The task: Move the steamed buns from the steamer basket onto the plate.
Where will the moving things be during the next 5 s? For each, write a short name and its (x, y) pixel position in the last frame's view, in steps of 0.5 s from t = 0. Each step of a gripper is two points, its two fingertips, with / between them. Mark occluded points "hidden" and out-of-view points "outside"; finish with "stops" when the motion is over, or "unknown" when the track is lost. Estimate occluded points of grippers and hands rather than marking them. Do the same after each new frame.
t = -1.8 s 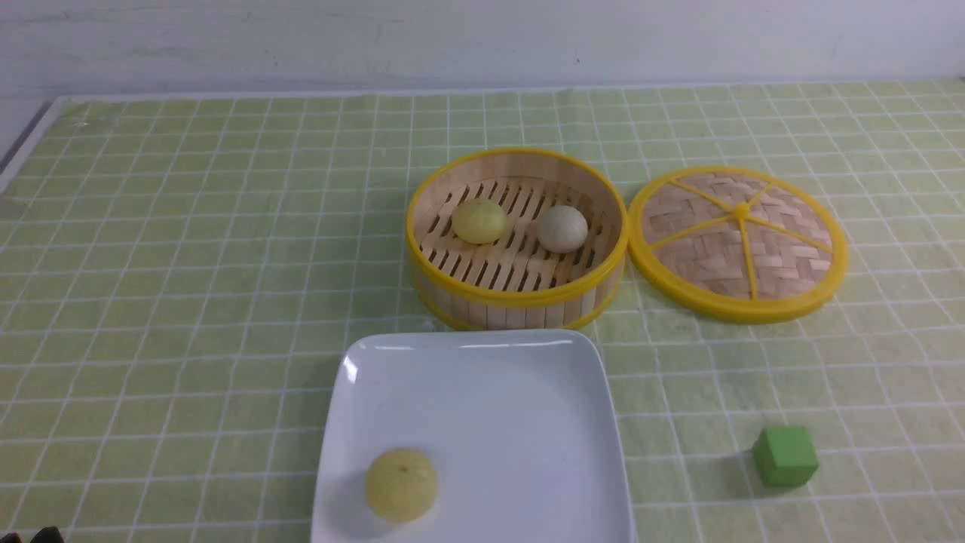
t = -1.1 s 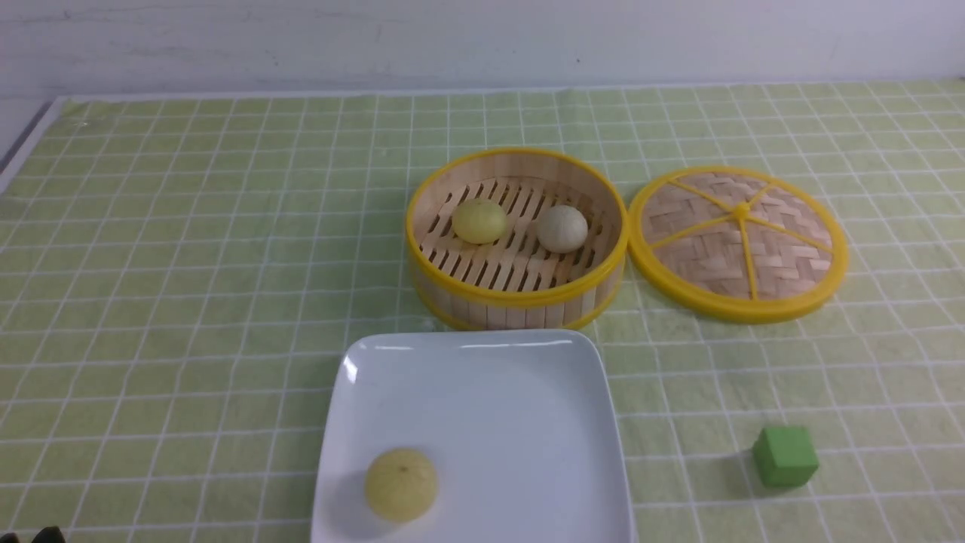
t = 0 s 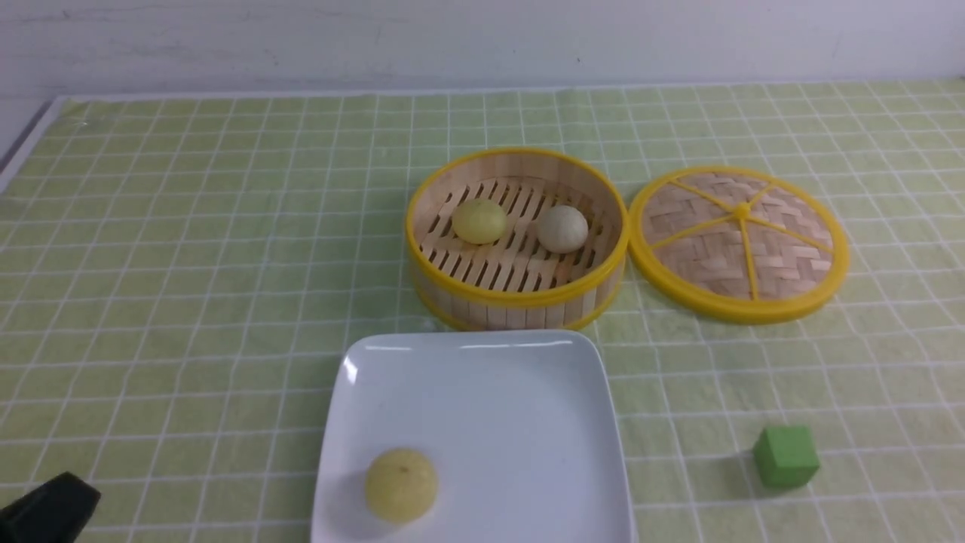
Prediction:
white steamed bun: (562, 229) (562, 229) (562, 229) (561, 231) (556, 235) (533, 385) (525, 455) stops
yellow steamed bun: (480, 220) (480, 220) (480, 220) (480, 220) (480, 220) (480, 220) (480, 220) (480, 220) (480, 220) (482, 225) (416, 175)
robot's left gripper: (72, 499)/(73, 497) (190, 522)/(191, 522) (226, 504)/(229, 503) (212, 522)/(243, 514) (209, 535)/(246, 525) (209, 524)/(246, 513) (209, 476)/(244, 466) (285, 326)/(286, 326) (444, 189)/(476, 186) (482, 227)/(488, 227) (414, 172)/(417, 172)
robot's right gripper: outside (944, 467)/(947, 467) (641, 302)/(663, 297) (556, 203)/(590, 195) (563, 216)/(566, 215) (527, 398)/(533, 396) (564, 352)/(615, 336) (876, 458)/(877, 458) (856, 465)/(857, 465) (846, 448)/(848, 447) (929, 457)/(933, 454)

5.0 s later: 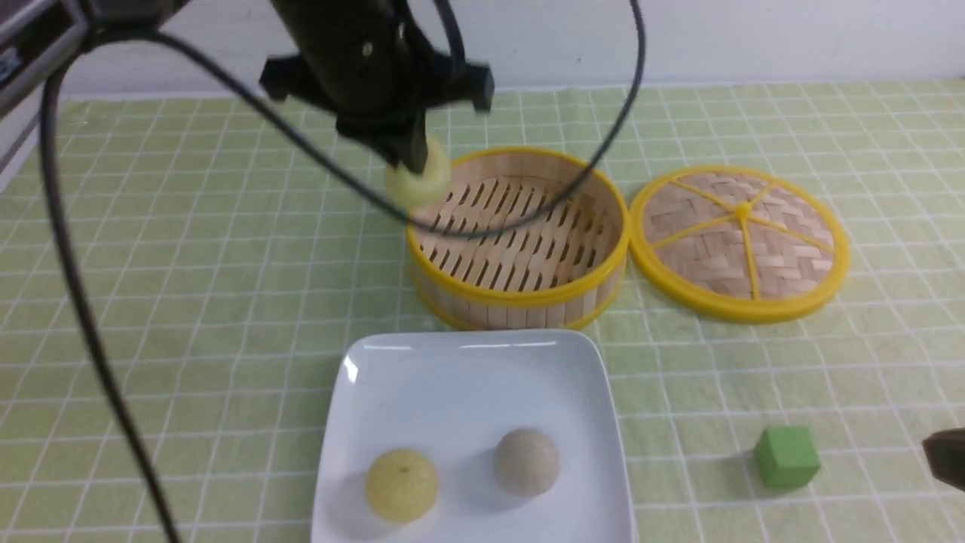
yellow steamed bun: (416, 175) (437, 271) (458, 366) (470, 424) stops
robot's left gripper: (414, 172)/(417, 172) (462, 417)/(484, 420) (437, 372)/(504, 381) (459, 365)/(461, 366) (453, 359)/(453, 359) (421, 317)/(422, 318) (222, 262)/(225, 263) outside (44, 505)/(50, 505) (173, 390)/(179, 391) (165, 411)/(173, 413)
robot's right gripper: (929, 457)/(933, 454) outside outside outside outside outside outside outside stops

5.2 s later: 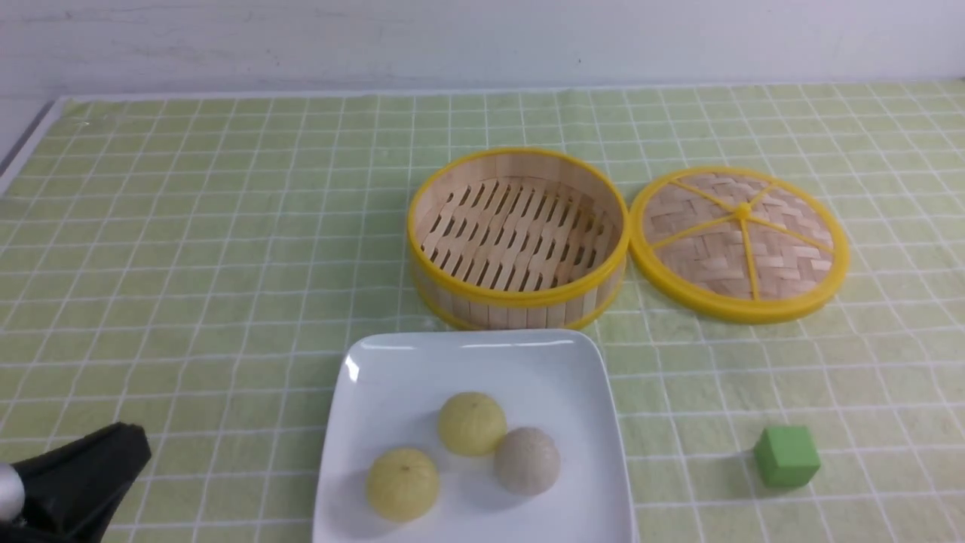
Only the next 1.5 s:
robot's left gripper: (129, 439)/(140, 441) (37, 541)/(51, 541) outside outside

